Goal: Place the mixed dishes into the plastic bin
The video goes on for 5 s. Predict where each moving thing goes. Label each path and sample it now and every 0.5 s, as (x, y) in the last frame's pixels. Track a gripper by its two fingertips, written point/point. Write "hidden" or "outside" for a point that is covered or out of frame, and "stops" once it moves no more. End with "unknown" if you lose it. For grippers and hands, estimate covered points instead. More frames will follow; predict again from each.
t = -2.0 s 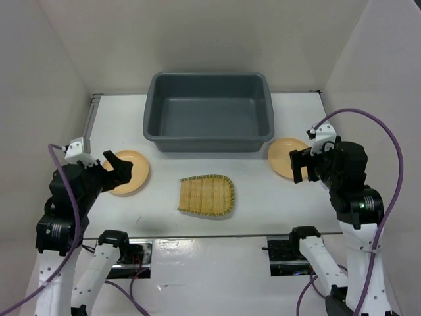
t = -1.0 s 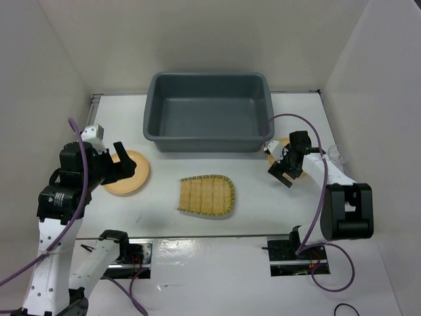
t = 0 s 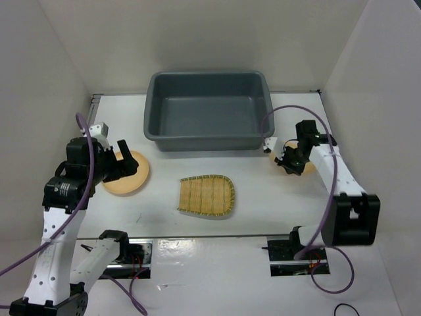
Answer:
round tan plate: (293, 158) (269, 91) (238, 101) (233, 112) (235, 115) stops
round tan plate: (125, 172) (125, 172) (125, 172) (125, 172) (125, 172) (125, 172) (125, 172) (93, 120) (129, 56) (218, 85) (233, 111)
robot's left gripper: (112, 169)/(136, 164) (115, 168)/(138, 162) (113, 168)/(136, 162) (115, 169)/(138, 162) (102, 170)/(125, 159) (95, 186)/(103, 165) (108, 198)/(113, 180) (106, 166)/(106, 166) (114, 71)/(114, 71) (204, 100)/(204, 100) (215, 123)/(215, 123)
robot's right gripper: (288, 172)/(288, 172) (275, 120)/(275, 120) (222, 118)/(222, 118) (228, 121)/(228, 121) (226, 121)/(235, 105) (262, 160)/(280, 143) (283, 167)/(308, 156) (284, 167)/(309, 159) (281, 168)/(306, 159) stops

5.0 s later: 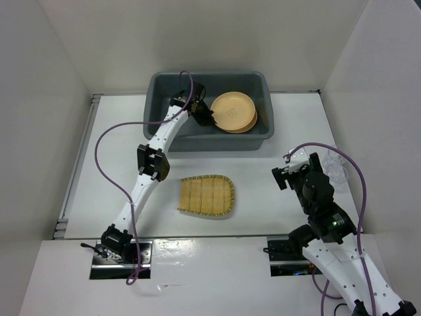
woven bamboo tray: (207, 196) (207, 196) (207, 196) (207, 196) (207, 196) (207, 196) (207, 196) (208, 199) (215, 218) (210, 218) (210, 218)
robot's left gripper: (215, 123)/(215, 123) (215, 122)/(222, 115) (149, 50)/(173, 37) (125, 170)/(149, 162) (106, 181)/(127, 169) (97, 181)/(120, 169) (96, 181)/(119, 170) (95, 181)/(118, 170) (92, 187)/(116, 176) (86, 197)/(107, 185) (93, 201)/(114, 189)
robot's right gripper: (281, 168)/(305, 159) (280, 169)/(303, 159) (268, 178)/(286, 161) (248, 193)/(255, 171) (235, 201)/(241, 182) (222, 193)/(233, 180) (223, 192)/(234, 181) (223, 194)/(230, 184) (225, 188)/(225, 188) (224, 198)/(229, 187) (214, 200)/(215, 197)

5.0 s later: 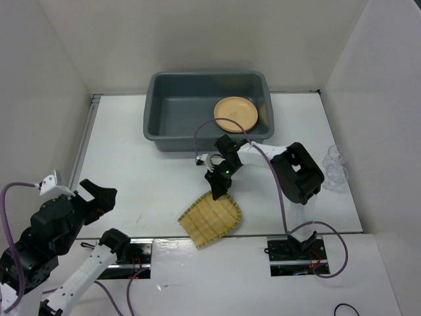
woven bamboo tray: (210, 218) (210, 216) (210, 98) (232, 100) (233, 105) (233, 111) stops
robot's right gripper: (214, 199)/(215, 196) (217, 195)/(217, 194) (222, 85)/(223, 84) (246, 91)/(247, 91) (248, 94)/(249, 94) (250, 92)/(262, 90) (321, 102)/(341, 97) (320, 156)/(338, 153) (318, 158)/(337, 154) (319, 158)/(340, 152) (322, 157)/(344, 151)

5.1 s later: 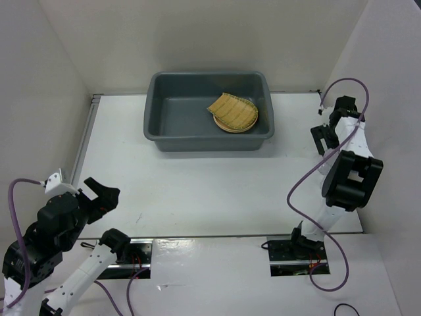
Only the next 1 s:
robot's right gripper: (323, 155)/(345, 148) (311, 159)/(331, 150) (311, 165)/(330, 157)

